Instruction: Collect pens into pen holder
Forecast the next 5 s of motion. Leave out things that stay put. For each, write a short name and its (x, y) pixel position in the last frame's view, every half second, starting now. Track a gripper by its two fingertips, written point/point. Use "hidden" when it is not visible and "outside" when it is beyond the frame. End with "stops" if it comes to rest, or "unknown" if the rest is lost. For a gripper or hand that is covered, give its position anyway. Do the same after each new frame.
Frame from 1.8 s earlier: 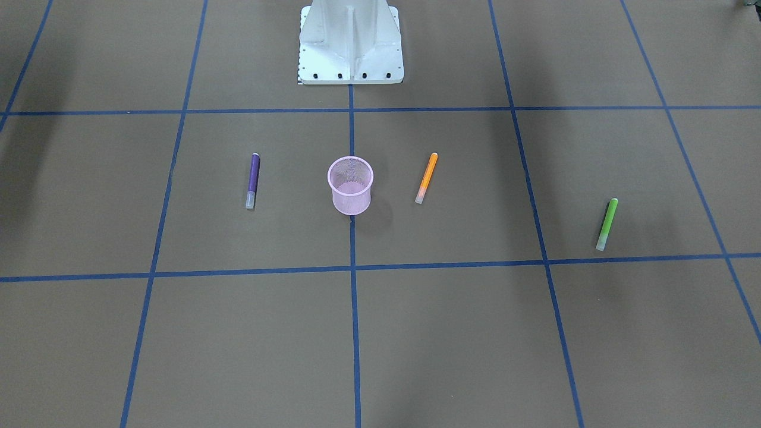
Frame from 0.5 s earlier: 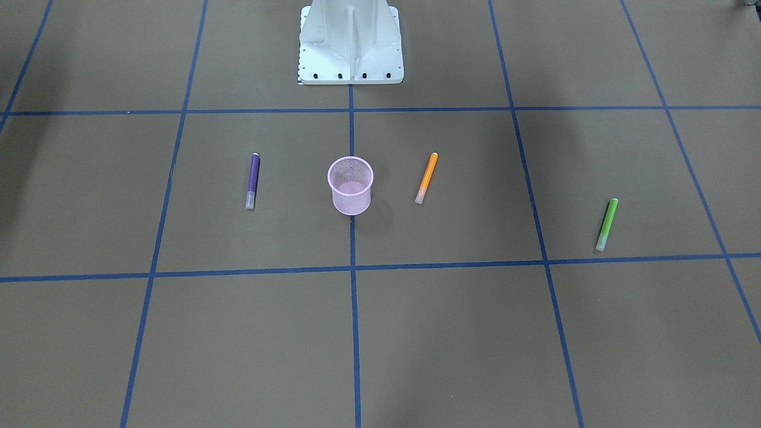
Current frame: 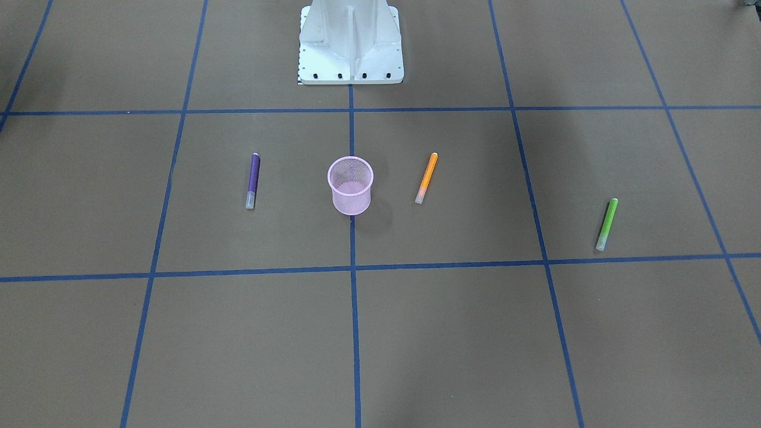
yellow highlighter pen: hidden hidden hidden hidden hidden hidden hidden hidden (136, 232) (233, 207) (302, 184)
robot's left gripper: outside outside outside outside outside outside outside outside/(728, 138) (719, 180)/(675, 147) (695, 183)/(653, 150) (689, 184)/(648, 151)
robot's right gripper: outside outside outside outside outside outside outside outside (88, 238)/(78, 244) (250, 218)/(241, 224) (329, 175)/(321, 181)

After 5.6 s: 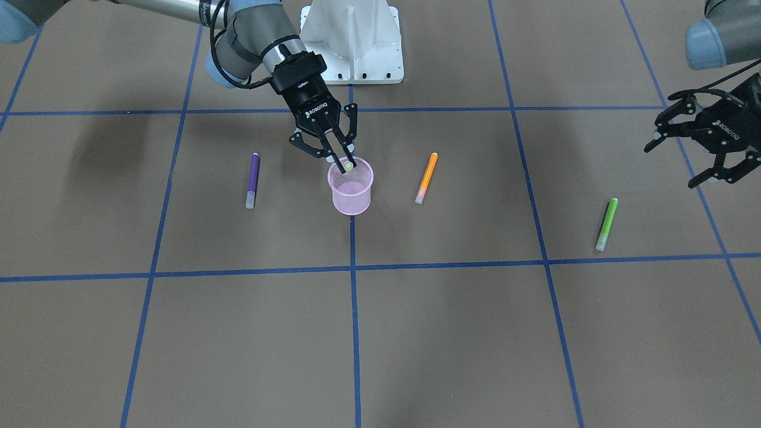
yellow highlighter pen: (345, 162) (348, 170) (352, 179) stops
green highlighter pen: (606, 225) (606, 225) (606, 225) (606, 225) (606, 225) (606, 225) (606, 225) (547, 209) (484, 192) (422, 175) (360, 149)
robot's left gripper: (687, 185)/(647, 152) (684, 186)/(642, 156) (649, 206)/(606, 188) (635, 232)/(595, 216) (623, 242)/(599, 232) (613, 241)/(593, 232) (608, 242)/(593, 235) (598, 240)/(591, 237) (559, 235)/(551, 229) (424, 193)/(419, 186) (329, 147)/(325, 139)
robot's right gripper: (354, 167)/(346, 172) (362, 165)/(321, 187) (280, 216)/(230, 226) (160, 235)/(104, 240) (65, 237)/(6, 246) (25, 235)/outside (20, 234)/outside (19, 233)/outside (7, 232)/outside outside outside

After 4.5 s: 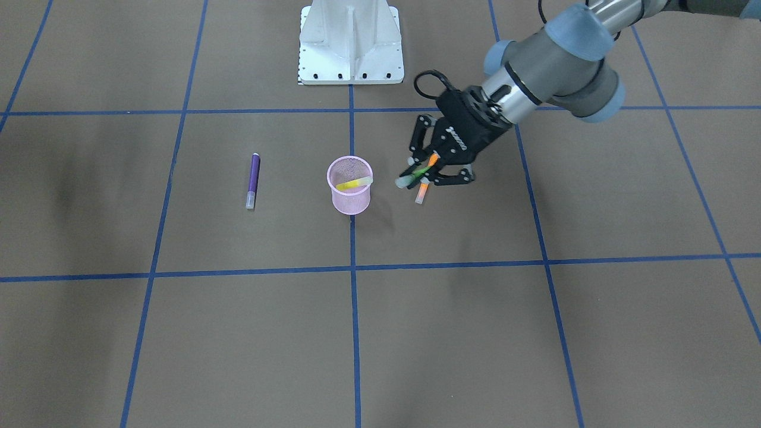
green highlighter pen: (416, 174) (355, 147) (331, 145) (332, 158) (337, 168) (342, 178) stops
robot's left gripper: (412, 188)/(407, 180) (326, 147)/(322, 139) (316, 163)/(312, 155) (320, 172)/(316, 164) (332, 185)/(315, 154) (353, 201)/(324, 162) (418, 214)/(379, 179) (442, 215)/(401, 181) stops
robot's right gripper: outside outside outside outside outside (15, 232)/outside (97, 222)/(50, 220) (188, 208)/(146, 203) (245, 199)/(206, 196) (254, 190)/(220, 190) (258, 184)/(234, 185)

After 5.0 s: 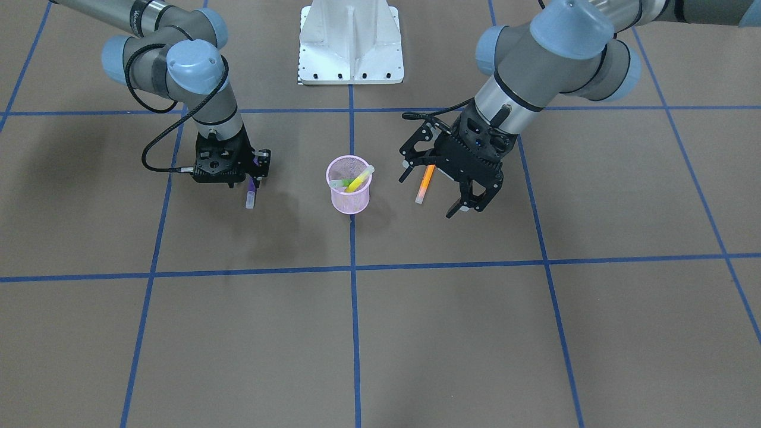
purple highlighter pen: (252, 181) (252, 181) (251, 181) (250, 182) (252, 181) (276, 177) (299, 172) (321, 168) (334, 174) (346, 180) (349, 184)
robot's left gripper: (447, 214)/(404, 181) (450, 213)/(407, 180) (453, 210)/(410, 177) (453, 209)/(411, 177) (454, 209)/(412, 177) (454, 209)/(412, 177) (459, 210)/(417, 179) (462, 210)/(421, 180) stops
robot's right gripper: (257, 185)/(234, 185) (258, 183)/(239, 183) (257, 183)/(241, 184) (258, 184)/(242, 185) (255, 184)/(247, 184) (259, 192)/(251, 192) (296, 189)/(286, 191) (335, 170)/(326, 171) (350, 174)/(341, 176) (357, 171)/(347, 173) (379, 158)/(336, 168)

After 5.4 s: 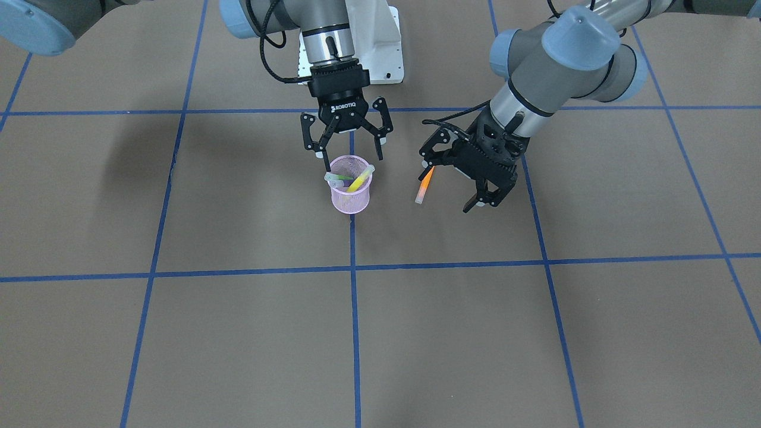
orange highlighter pen: (426, 178) (426, 178) (426, 178) (426, 178) (426, 178) (426, 178) (422, 178) (417, 177) (412, 176) (392, 171) (367, 164)
robot's left gripper: (453, 203)/(414, 175) (430, 188)/(394, 165) (425, 174)/(389, 157) (426, 175)/(393, 159) (435, 190)/(405, 177) (432, 192)/(415, 186) (430, 191)/(420, 188) (428, 191)/(421, 188) (416, 187)/(409, 183) (360, 164)/(354, 157) (334, 171)/(329, 163)
robot's right gripper: (357, 170)/(307, 180) (243, 208)/(187, 212) (80, 249)/(17, 253) outside outside outside outside outside outside stops

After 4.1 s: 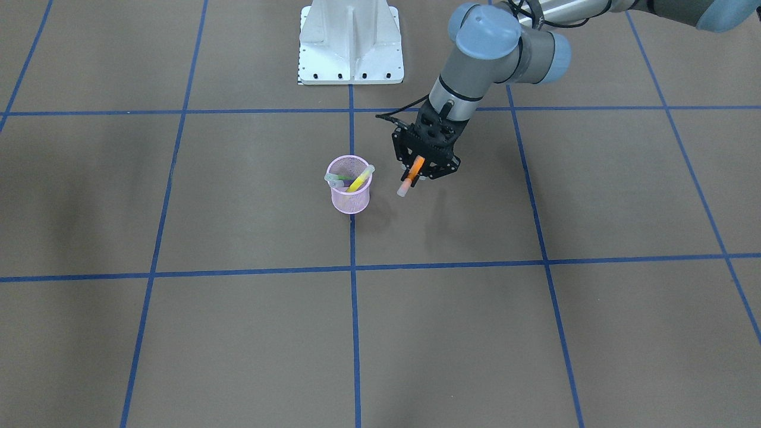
orange highlighter pen: (410, 176) (385, 169) (361, 163) (336, 156) (336, 167) (339, 173) (344, 175) stops
robot's left gripper: (403, 181)/(396, 176) (347, 165)/(341, 157) (334, 171)/(328, 163) (329, 167)/(324, 159) (326, 164)/(322, 157) (330, 168)/(320, 153) (339, 176)/(319, 147) (398, 210)/(361, 174) (538, 254)/(493, 225) (731, 258)/(673, 227) outside/(760, 195)

